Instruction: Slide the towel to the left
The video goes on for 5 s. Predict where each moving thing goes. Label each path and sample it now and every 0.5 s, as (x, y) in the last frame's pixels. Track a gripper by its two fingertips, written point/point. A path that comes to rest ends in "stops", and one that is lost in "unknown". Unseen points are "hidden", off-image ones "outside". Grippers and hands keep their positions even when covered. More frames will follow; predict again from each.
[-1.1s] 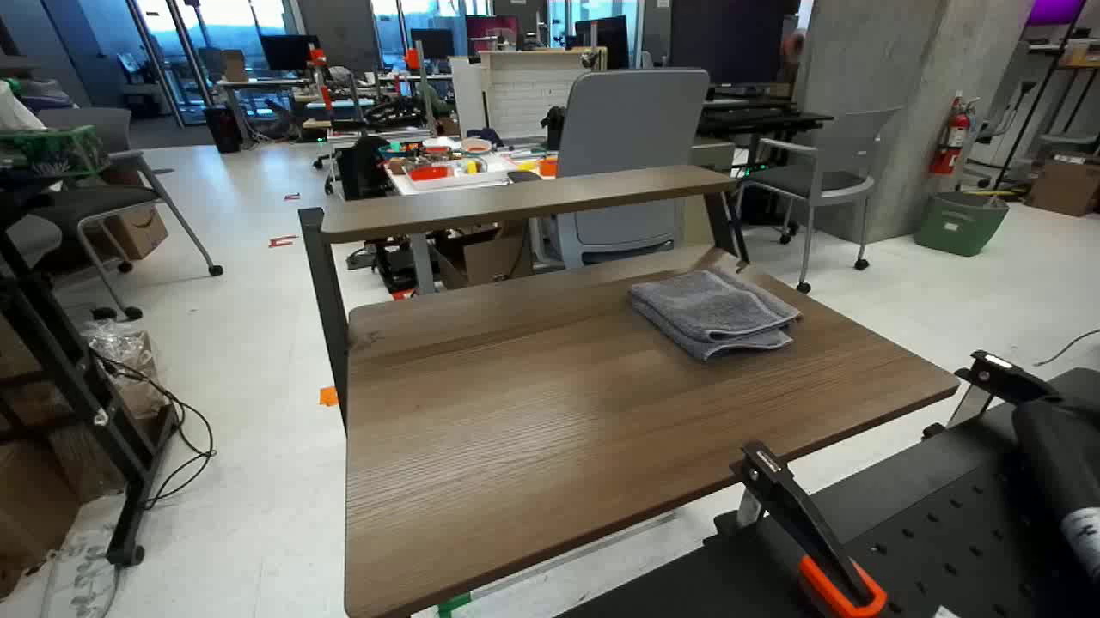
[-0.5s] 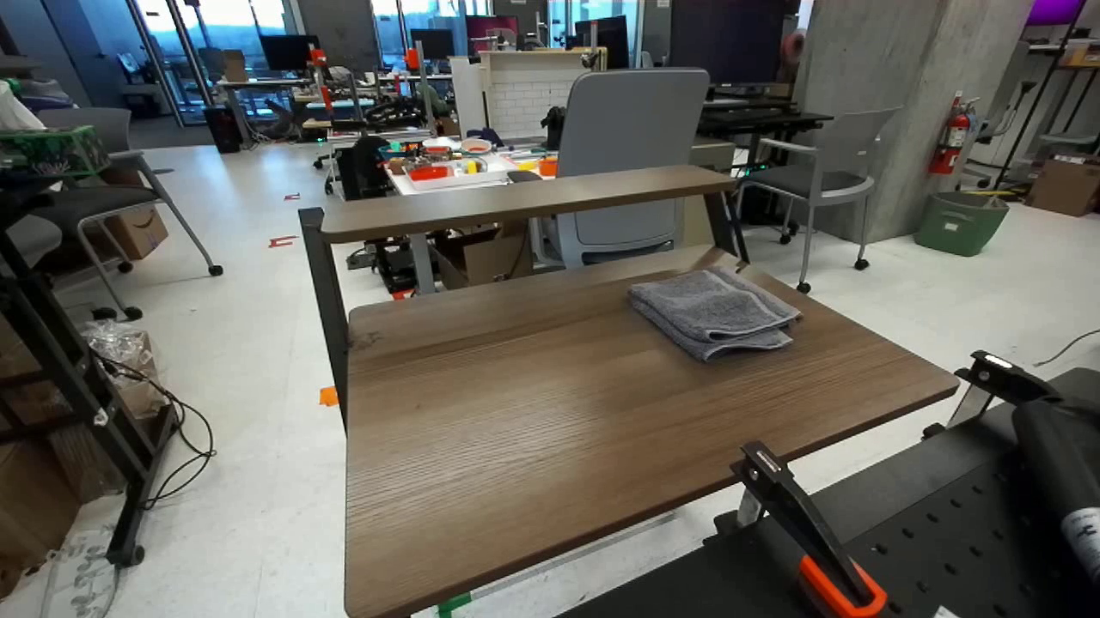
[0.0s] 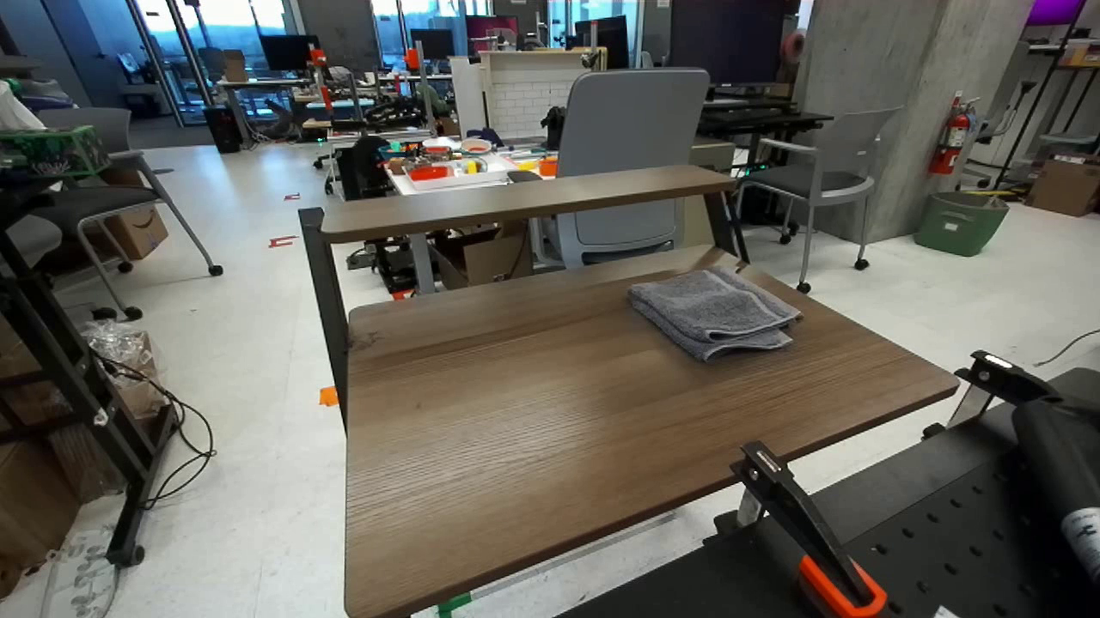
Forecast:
folded gray towel: (713, 311) (713, 311) (713, 311) (713, 311) (713, 311) (713, 311) (713, 311) (713, 311) (712, 311) (705, 314) (652, 329)
robot gripper: outside outside outside outside outside outside (751, 165)/(851, 163) (743, 225)/(831, 226) (732, 281)/(808, 283) (702, 301)/(772, 309) (649, 318)/(713, 321)

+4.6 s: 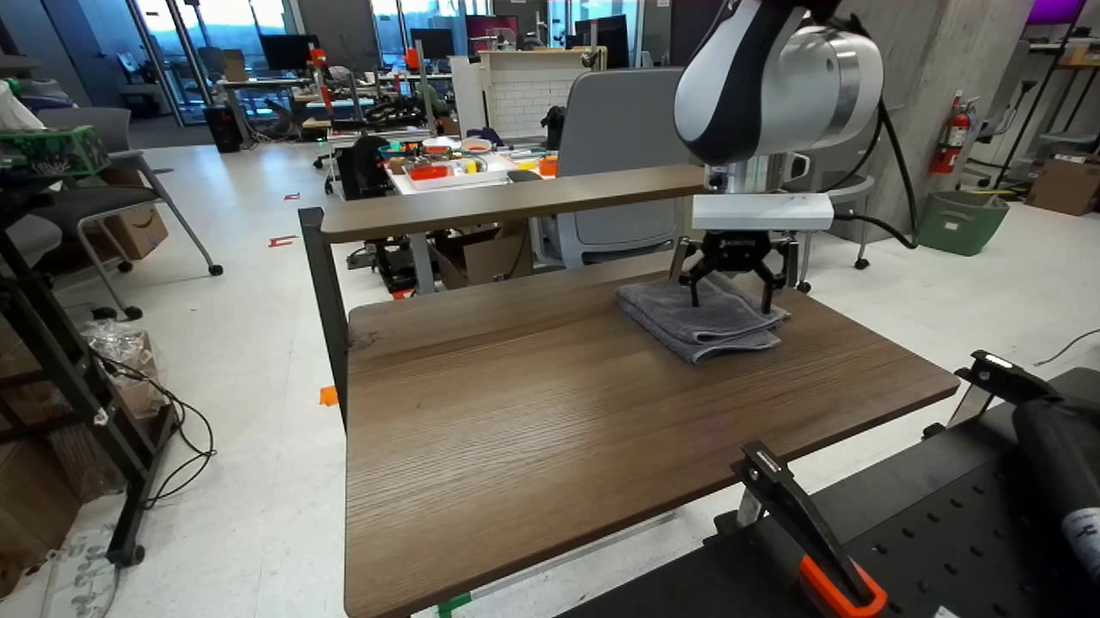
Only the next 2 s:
folded gray towel: (703, 314) (639, 333) (576, 352) (531, 361) (487, 370)
robot gripper: (696, 306)/(765, 314) (638, 321)/(700, 323) (579, 336)/(636, 331) (528, 343)/(596, 330) (478, 349)/(555, 328)

